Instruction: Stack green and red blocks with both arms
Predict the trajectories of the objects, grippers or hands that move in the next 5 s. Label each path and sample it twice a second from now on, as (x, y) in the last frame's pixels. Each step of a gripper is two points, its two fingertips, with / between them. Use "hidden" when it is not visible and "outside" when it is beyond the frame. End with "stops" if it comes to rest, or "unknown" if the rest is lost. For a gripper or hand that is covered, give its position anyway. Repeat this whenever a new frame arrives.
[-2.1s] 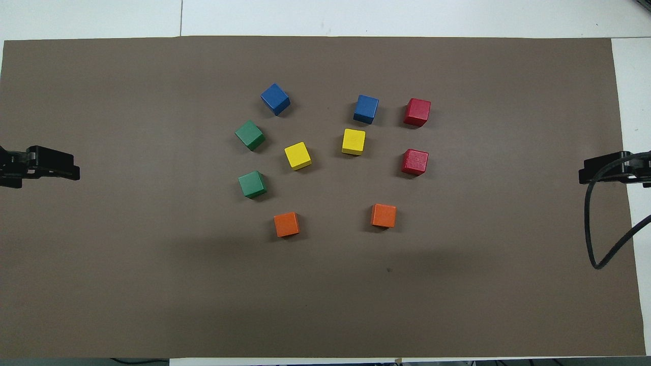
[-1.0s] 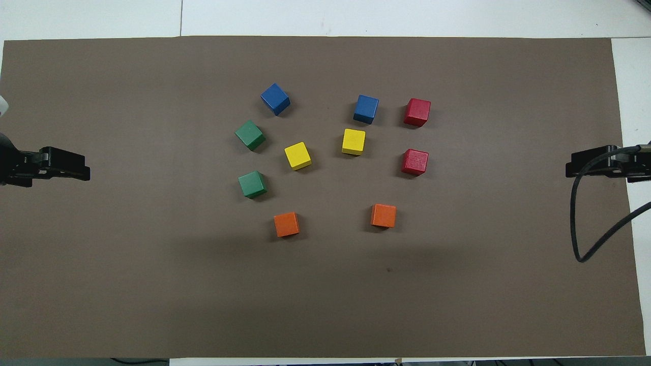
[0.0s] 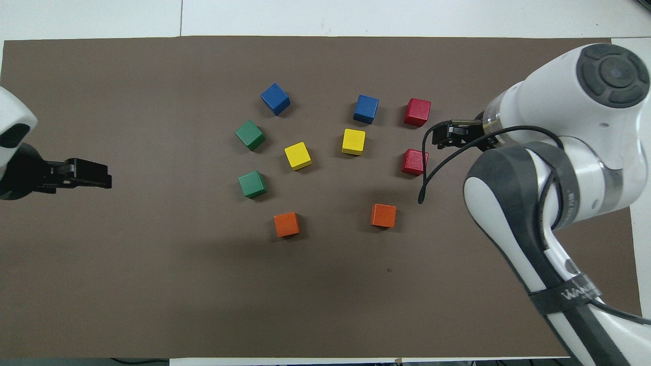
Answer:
green block: (252, 184) (252, 184) (252, 184) (252, 184) (252, 184) (252, 184) (252, 184) (253, 184) (223, 176) (149, 168) (102, 171)
red block: (414, 162) (414, 162) (414, 162) (414, 162) (414, 162) (414, 162) (414, 162) (416, 161) (467, 155) (536, 160) (539, 170)
robot's left gripper: (102, 180)/(49, 186) (210, 198)/(165, 207) (260, 196)/(223, 212) (263, 185)/(230, 202) (265, 176)/(234, 194) (266, 175)/(235, 192) (265, 177)/(239, 190) (261, 179)/(243, 188) (241, 169)/(222, 178) (151, 166)/(128, 167) (112, 170)/(90, 171)
robot's right gripper: (487, 148)/(443, 143) (445, 150)/(404, 144) (437, 156)/(398, 152) (438, 165)/(401, 157) (437, 163)/(402, 154) (435, 163)/(400, 154) (433, 163)/(399, 154) (424, 165)/(404, 160) (491, 149)/(467, 148) (558, 157)/(534, 158) (551, 170)/(528, 171)

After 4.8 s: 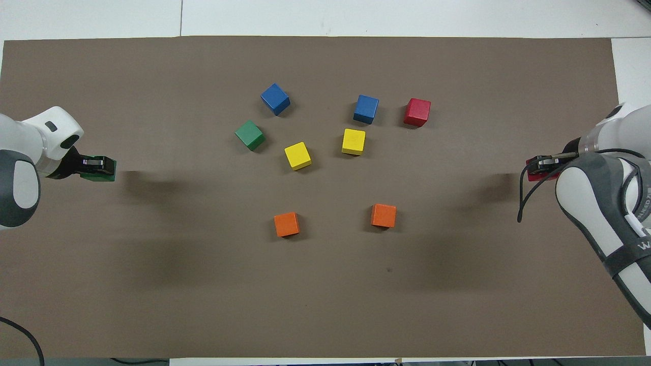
red block: (543, 169) (531, 173) (524, 175) stops
robot's left gripper: (108, 169)/(86, 170) (117, 174)/(96, 175) (125, 174)/(96, 174) (113, 166)/(73, 164) (189, 130)/(154, 150) (235, 130)/(213, 159) (241, 124)/(218, 153) (253, 121)/(229, 148) (259, 121)/(235, 148) (260, 125)/(238, 150) (259, 133)/(243, 151)
robot's right gripper: (554, 168)/(532, 169) (543, 173)/(522, 175) (535, 174)/(514, 176) (532, 174)/(512, 175) (534, 174)/(510, 175) (564, 162)/(524, 164) (529, 128)/(485, 126) (472, 121)/(433, 116) (454, 106)/(417, 100) (434, 98)/(398, 92) (437, 99)/(401, 93)

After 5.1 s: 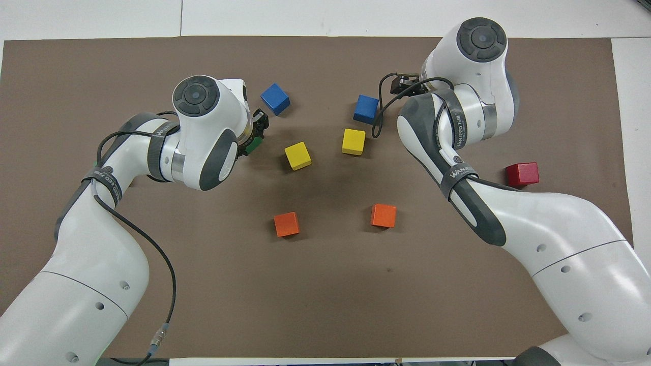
green block: (248, 139) (248, 139) (235, 130) (153, 134) (79, 150) (90, 162) (93, 164) stops
red block: hidden (417, 112) (417, 112) hidden (525, 104) (533, 124) (534, 142) (539, 157) (541, 165) stops
robot's left gripper: (259, 134)/(244, 150) (260, 135)/(246, 149) (250, 128)/(235, 142) (168, 135)/(144, 140) (89, 158)/(65, 159) (101, 168)/(79, 169) (105, 169)/(83, 170) (107, 170)/(84, 170) (108, 172)/(85, 172) (116, 178)/(78, 178) (87, 155)/(43, 156)
robot's right gripper: (437, 100)/(401, 94) (435, 110)/(401, 104) (433, 113)/(401, 108) (446, 106)/(425, 103) (545, 98)/(520, 102) (544, 119)/(522, 122) (545, 139)/(522, 142) (550, 159)/(527, 161) (553, 164)/(530, 165) (550, 166)/(527, 167) (547, 165)/(524, 167)

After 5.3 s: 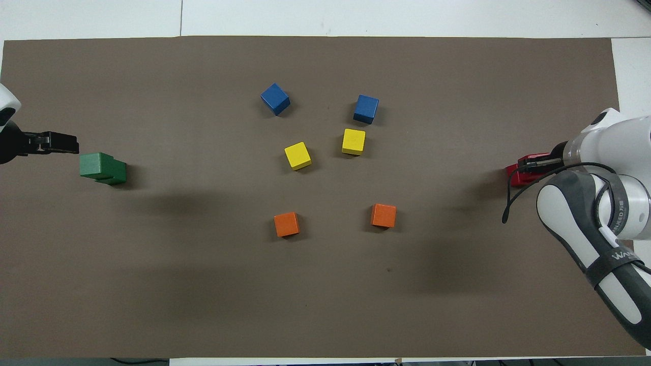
robot's left gripper: (71, 148)/(22, 151) (83, 173)/(29, 178) (93, 180)/(38, 184) (95, 183)/(44, 189) (97, 182)/(46, 189) (97, 182)/(46, 189) (95, 182)/(44, 188) (97, 175)/(47, 181) (94, 169)/(43, 176) (90, 167)/(38, 174) (89, 170)/(36, 176)
robot's right gripper: (545, 165)/(523, 167) (543, 168)/(521, 170) (544, 170)/(522, 172) (544, 170)/(522, 172) (549, 170)/(520, 172) (556, 168)/(517, 172) (589, 147)/(541, 150) outside/(592, 161) outside/(604, 165) outside/(601, 162) outside/(610, 162)

